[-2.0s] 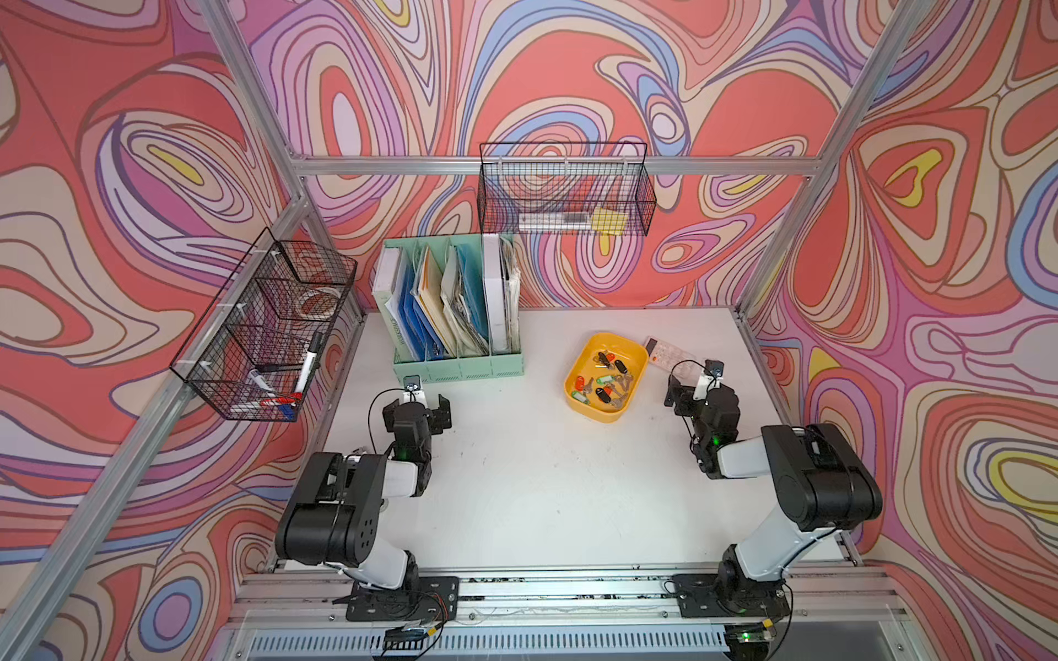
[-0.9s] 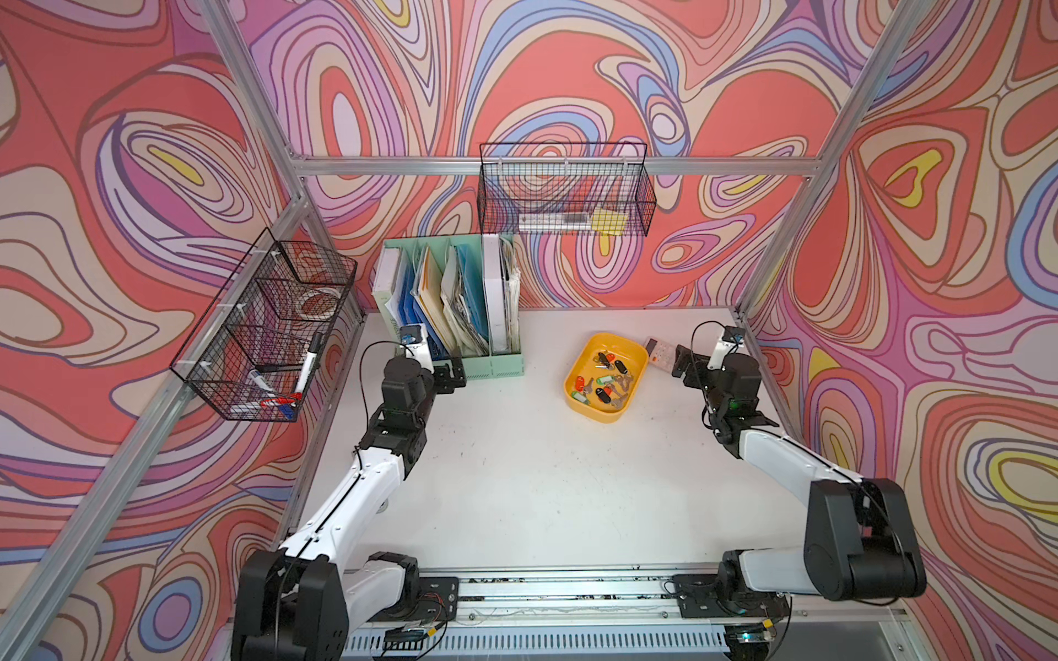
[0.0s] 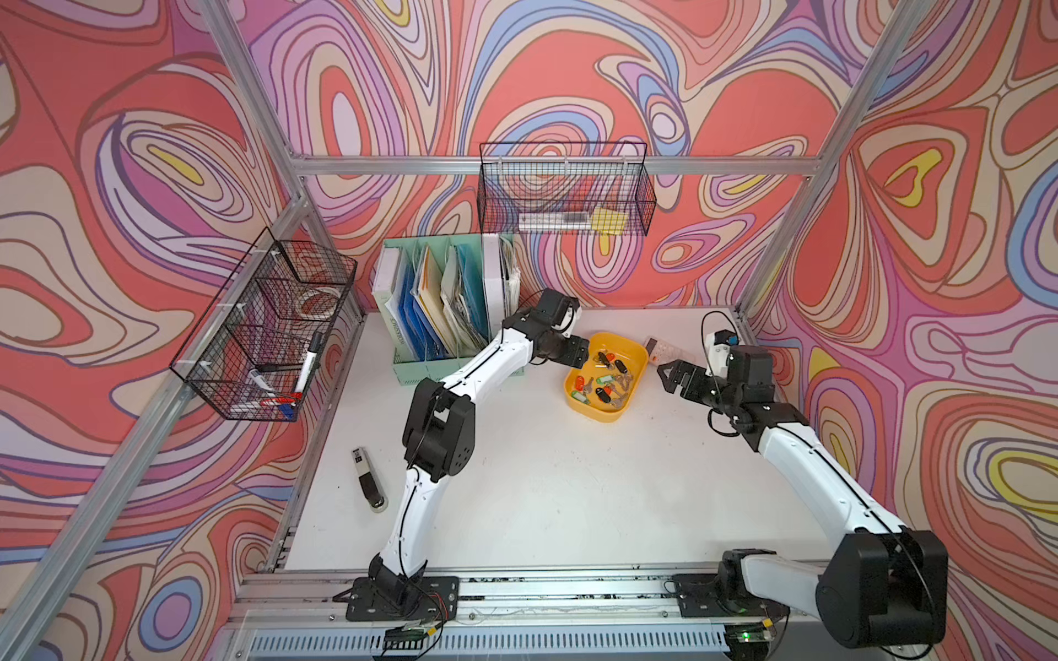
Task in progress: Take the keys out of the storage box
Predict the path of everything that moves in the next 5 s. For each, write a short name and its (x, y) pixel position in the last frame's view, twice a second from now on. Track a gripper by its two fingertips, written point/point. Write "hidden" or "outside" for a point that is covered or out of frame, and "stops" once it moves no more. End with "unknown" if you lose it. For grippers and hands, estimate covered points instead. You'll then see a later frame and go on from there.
yellow storage box: (605, 375) (605, 375) (603, 377) (586, 392) (551, 417) (522, 427) (499, 435) stops
key with green tag: (608, 380) (608, 380) (606, 382) (590, 395) (558, 418) (529, 425) (506, 431) stops
key with red tag: (613, 390) (613, 390) (611, 392) (595, 406) (563, 429) (536, 437) (514, 443) stops
key with black-framed tag: (602, 359) (602, 359) (599, 361) (584, 374) (552, 397) (520, 406) (494, 413) hidden hidden hidden hidden
key with red tag: (610, 359) (610, 359) (608, 360) (592, 372) (560, 395) (526, 402) (499, 408) hidden hidden hidden hidden
key with red tag: (582, 383) (582, 383) (580, 385) (564, 400) (532, 429) (504, 440) (481, 449) stops
left gripper: (580, 369)/(589, 347) (577, 373)/(585, 365) (573, 374)/(581, 369) (556, 390)/(564, 386) (520, 425)/(528, 421) (491, 440)/(500, 437) (472, 450)/(483, 447) (495, 437)/(509, 432) (503, 435)/(519, 434) stops

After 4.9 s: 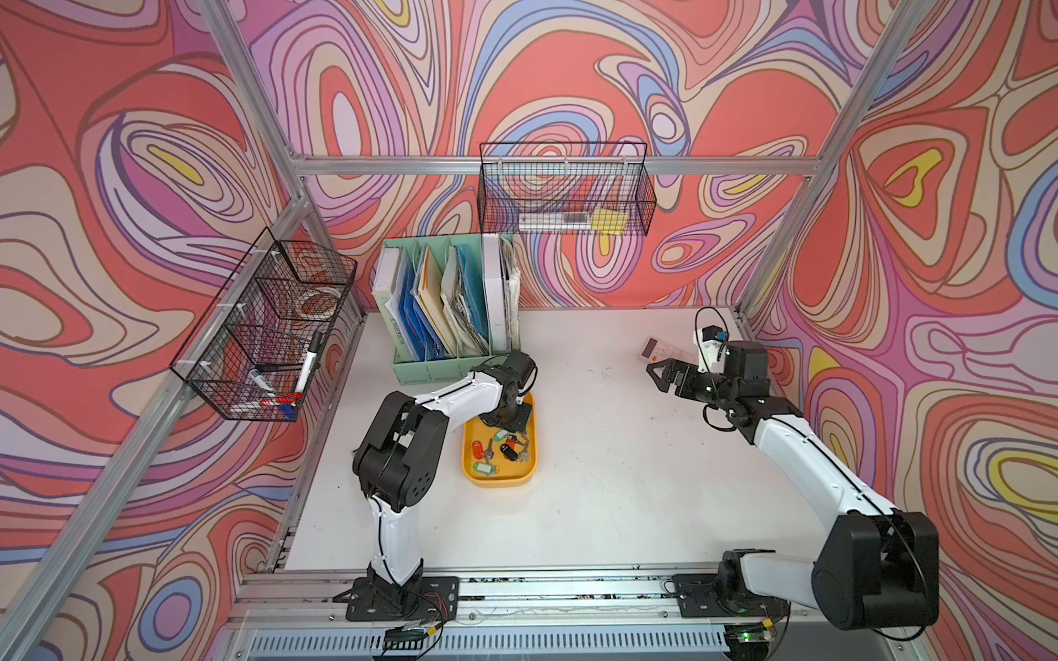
key with green tag: (506, 431) (504, 430) hidden hidden hidden hidden (567, 408) stops
left gripper: (508, 433)/(519, 433) (508, 428)/(517, 430) (536, 412)/(545, 413) (564, 397)/(572, 397) (575, 403)/(584, 405) (573, 402)/(586, 404) (562, 395)/(578, 397) (540, 410)/(557, 411) (514, 435)/(534, 433) (504, 444)/(523, 440) (503, 446)/(517, 444)

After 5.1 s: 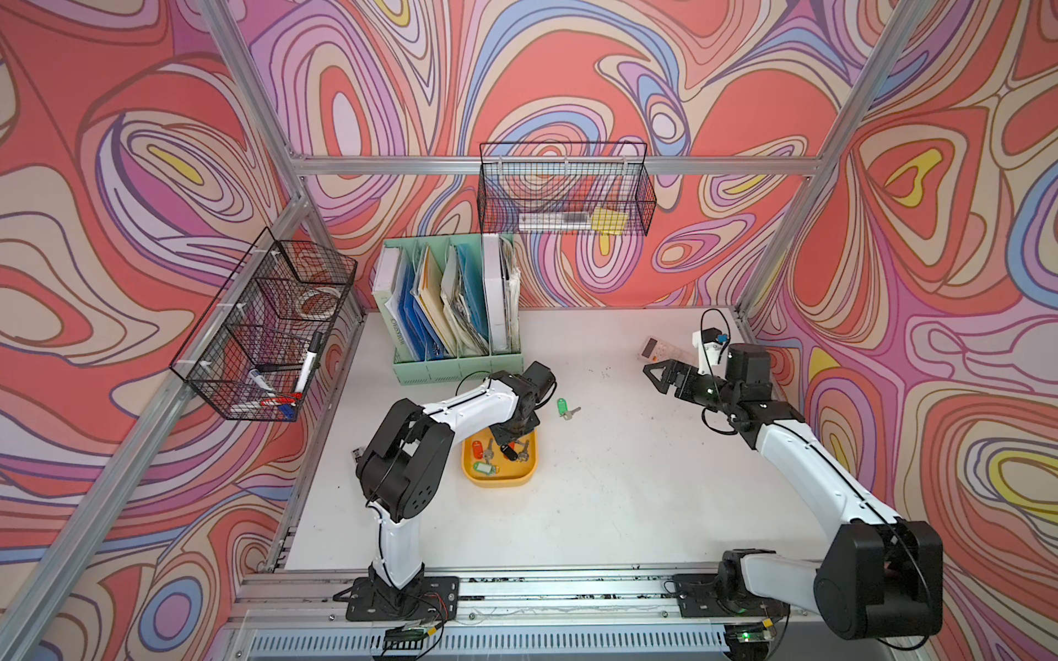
key with red tag: (514, 443) (513, 442) (512, 441) hidden hidden hidden (573, 442) stops
left gripper: (503, 446)/(516, 445) (502, 446)/(513, 444) (505, 442)/(515, 438) (529, 420)/(539, 417) (569, 411)/(579, 411) (572, 433)/(580, 433) (569, 438)/(581, 438) (556, 439)/(574, 438) (515, 446)/(534, 438) (488, 463)/(504, 446) (473, 478)/(479, 459)
right gripper: (663, 392)/(643, 367) (663, 392)/(643, 367) (663, 392)/(643, 367) (663, 392)/(643, 367) (663, 392)/(643, 367) (663, 392)/(643, 367) (663, 392)/(643, 368) (654, 393)/(634, 370) (614, 391)/(596, 373) (552, 395)/(541, 385) (519, 410)/(509, 402)

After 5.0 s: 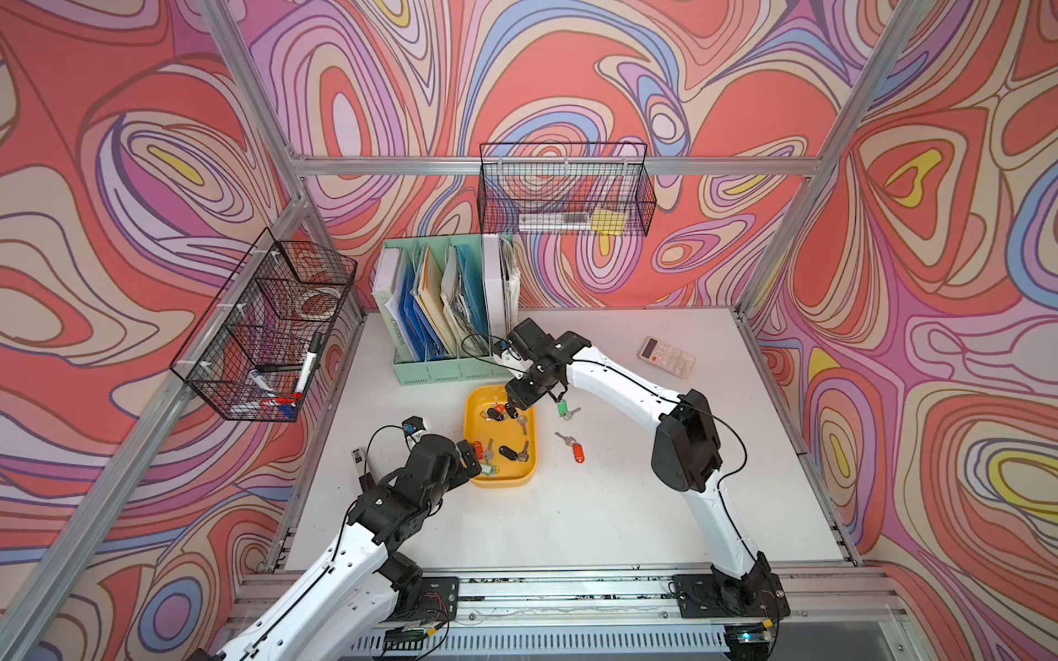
key with black-framed tag: (494, 413) (494, 413) hidden hidden hidden hidden hidden hidden (529, 413) (554, 444) (576, 480)
left gripper: (473, 478)/(479, 459) (476, 484)/(484, 473) (474, 483)/(482, 473) (472, 481)/(480, 473) (471, 481)/(479, 473) (471, 481)/(479, 473) (471, 481)/(479, 473) (471, 480)/(480, 471) (474, 473)/(483, 462) (473, 456)/(484, 442) (474, 448)/(484, 435)
right gripper: (519, 410)/(509, 402) (514, 421)/(501, 411) (516, 426)/(502, 416) (518, 431)/(504, 420) (516, 430)/(503, 418) (515, 431)/(503, 420) (514, 430)/(504, 421) (517, 428)/(509, 422) (526, 418)/(518, 411) (558, 444)/(551, 437) (581, 482)/(574, 474)

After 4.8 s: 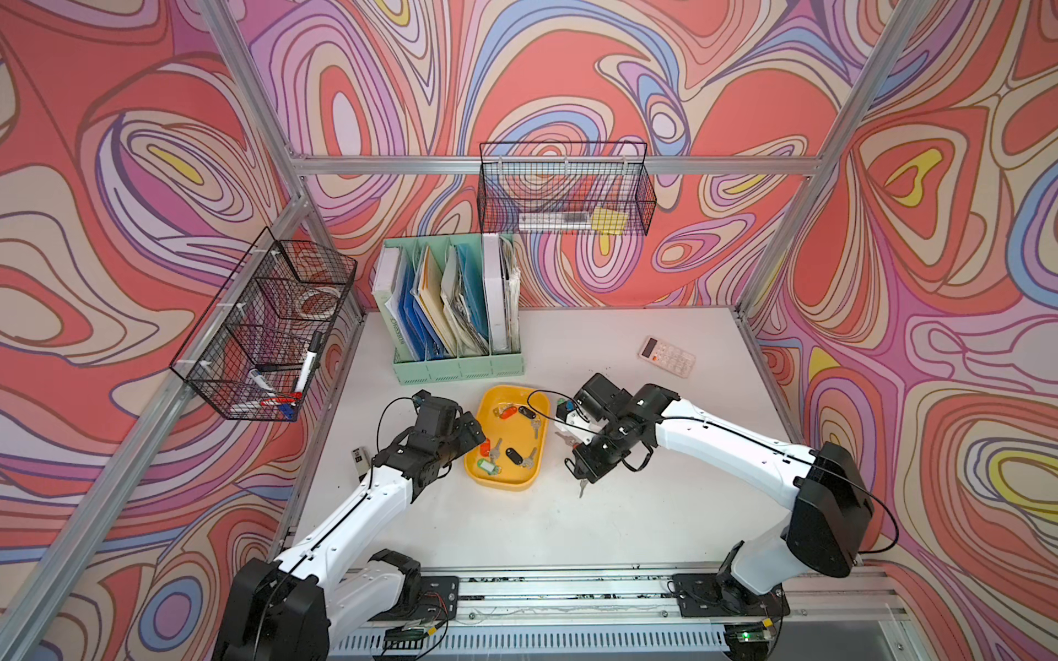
key with red tag: (504, 411) (504, 411) (504, 411) (504, 411) hidden hidden hidden hidden hidden (509, 407) (577, 430)
left gripper: (474, 448)/(484, 435) (474, 448)/(484, 435) (474, 456)/(484, 443) (473, 467)/(484, 454) (473, 476)/(481, 466) (473, 478)/(481, 468) (473, 476)/(481, 466) (473, 473)/(481, 463) (475, 466)/(484, 454) (477, 458)/(487, 445) (476, 451)/(486, 438)
right gripper: (582, 478)/(575, 471) (580, 487)/(572, 479) (563, 453)/(552, 442) (542, 424)/(528, 411) (519, 430)/(504, 418) (511, 432)/(497, 420) (507, 431)/(496, 421) (506, 431)/(498, 422) (512, 419)/(504, 411) (534, 407)/(527, 399) (573, 420)/(566, 412)

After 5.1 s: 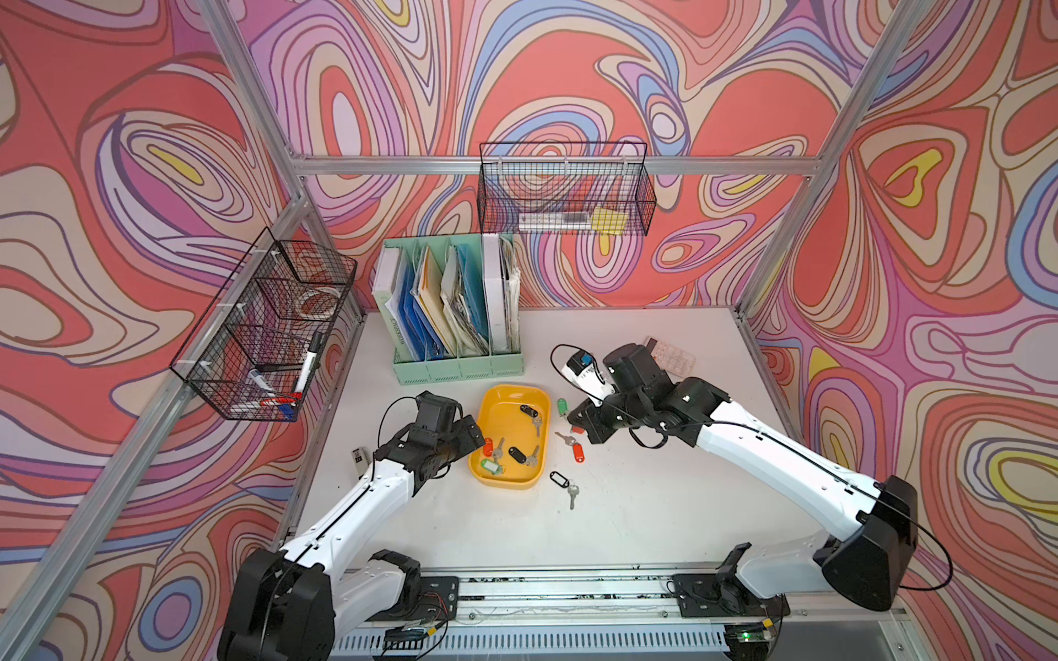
key with red tag: (577, 430) (586, 487) (582, 520) (579, 530) stops
left gripper: (474, 449)/(484, 436) (474, 439)/(480, 425) (474, 436)/(479, 421) (474, 436)/(479, 421) (474, 439)/(479, 424) (477, 445)/(484, 428) (489, 445)/(506, 444) (490, 446)/(509, 452) stops
right gripper: (582, 430)/(574, 421) (587, 486)/(580, 480) (584, 514)/(578, 510) (580, 522)/(573, 518) (574, 515)/(564, 510) (572, 472)/(556, 462) (601, 424)/(580, 400) (612, 420)/(591, 389) stops

